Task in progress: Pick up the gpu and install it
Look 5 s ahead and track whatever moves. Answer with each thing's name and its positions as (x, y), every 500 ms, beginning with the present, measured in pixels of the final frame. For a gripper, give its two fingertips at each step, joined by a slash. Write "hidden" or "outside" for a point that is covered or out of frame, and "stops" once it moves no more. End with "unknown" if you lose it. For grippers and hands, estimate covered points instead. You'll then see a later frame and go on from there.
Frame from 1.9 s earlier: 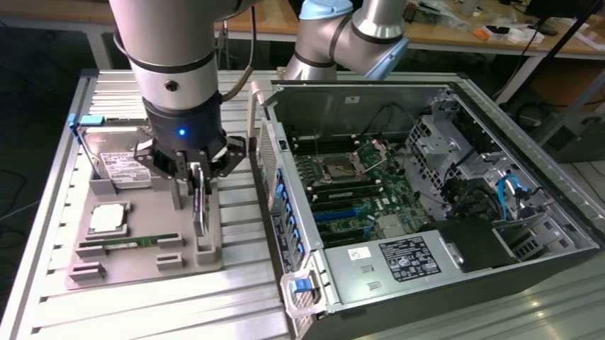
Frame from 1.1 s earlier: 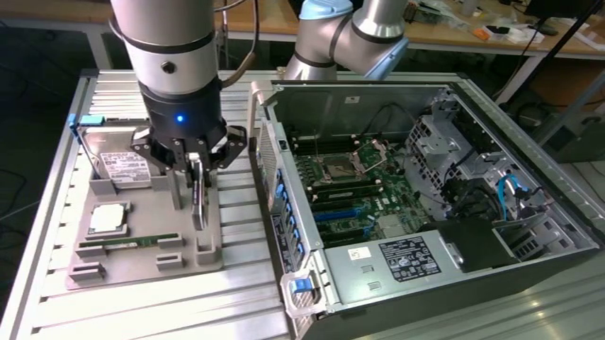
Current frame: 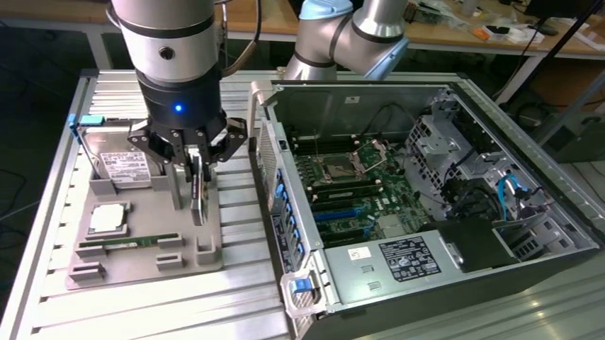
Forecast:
graphics card: (199, 188) (199, 187) (199, 186) (199, 185) (199, 183) (199, 180) (199, 177) (198, 171) (198, 163) (197, 160) (197, 158)
gripper: (207, 176)/(194, 176) (207, 175)/(194, 176) (207, 175)/(194, 176) (208, 174)/(195, 174) (208, 171)/(194, 172) (207, 169)/(194, 169) (207, 165)/(194, 166) (207, 160)/(193, 161) (206, 153)/(192, 154) stops

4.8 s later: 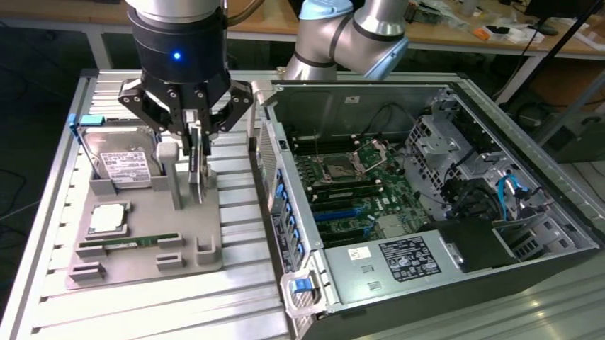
graphics card: (197, 159) (197, 157) (197, 156) (197, 155) (197, 150) (197, 144) (197, 138) (197, 134) (198, 131) (199, 130) (203, 129)
gripper: (206, 149)/(191, 150) (206, 148)/(191, 148) (206, 148)/(191, 148) (205, 146)/(191, 146) (205, 141)/(190, 142) (205, 134)/(190, 134) (206, 129)/(190, 129) (206, 123)/(190, 123) (206, 121)/(190, 122) (206, 121)/(191, 122) (213, 121)/(198, 121)

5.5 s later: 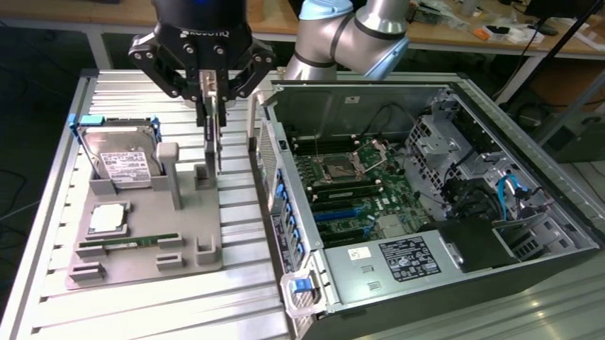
graphics card: (212, 128) (216, 127) (219, 127) (222, 127) (224, 126) (227, 126) (229, 126) (232, 126) (234, 126) (237, 125) (242, 125)
gripper: (221, 121)/(205, 121) (224, 121)/(209, 121) (227, 120)/(212, 121) (230, 120)/(214, 121) (232, 120)/(217, 120) (235, 120)/(220, 120) (237, 120)/(222, 120) (239, 120)/(224, 120) (241, 120)/(226, 120) (245, 120)/(230, 120) (250, 119)/(235, 120)

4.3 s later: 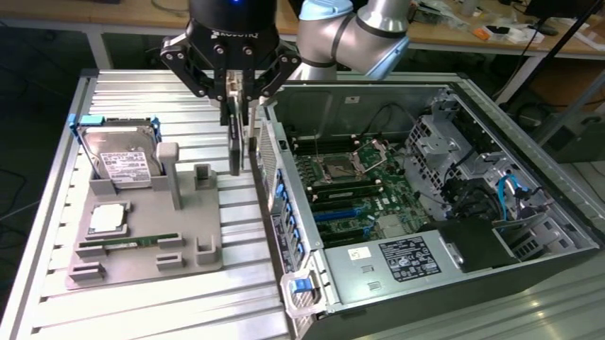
graphics card: (235, 126) (240, 125) (245, 125) (249, 125) (254, 124) (258, 124) (263, 124) (267, 124) (272, 123) (277, 123) (281, 123)
gripper: (243, 120)/(228, 120) (248, 119)/(233, 120) (252, 119)/(237, 120) (256, 119)/(242, 119) (261, 119)/(247, 119) (265, 119)/(251, 119) (269, 118)/(255, 119) (273, 118)/(259, 119) (277, 118)/(263, 118) (282, 118)/(268, 118) (286, 118)/(272, 118)

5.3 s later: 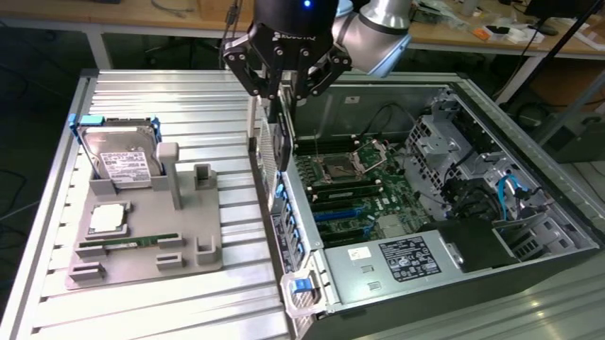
graphics card: (283, 123) (288, 123) (292, 123) (296, 123) (299, 123) (303, 123) (306, 123) (309, 123) (313, 123) (318, 123) (321, 123)
gripper: (289, 118)/(275, 118) (293, 117)/(280, 118) (297, 117)/(283, 117) (300, 117)/(287, 117) (303, 117)/(290, 117) (306, 117)/(293, 117) (310, 117)/(296, 117) (312, 117)/(299, 117) (315, 116)/(302, 117) (320, 116)/(307, 116) (323, 116)/(310, 116)

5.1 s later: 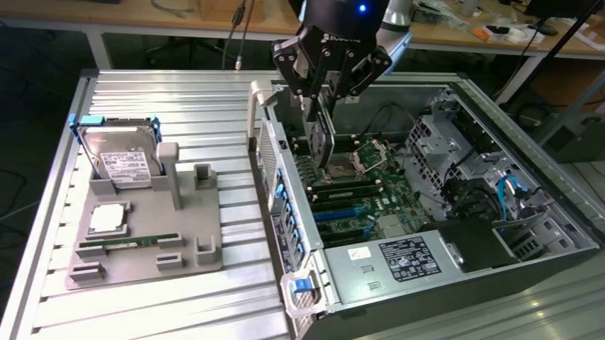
graphics card: (321, 123) (325, 123) (328, 123) (332, 123) (336, 123) (338, 123) (342, 123) (347, 123) (352, 123) (356, 123) (359, 123)
gripper: (324, 116)/(311, 116) (328, 116)/(315, 116) (331, 116)/(318, 116) (334, 116)/(322, 116) (338, 115)/(325, 116) (341, 115)/(328, 115) (345, 115)/(332, 115) (349, 115)/(337, 115) (353, 115)/(341, 115) (359, 114)/(347, 115) (364, 114)/(352, 114)

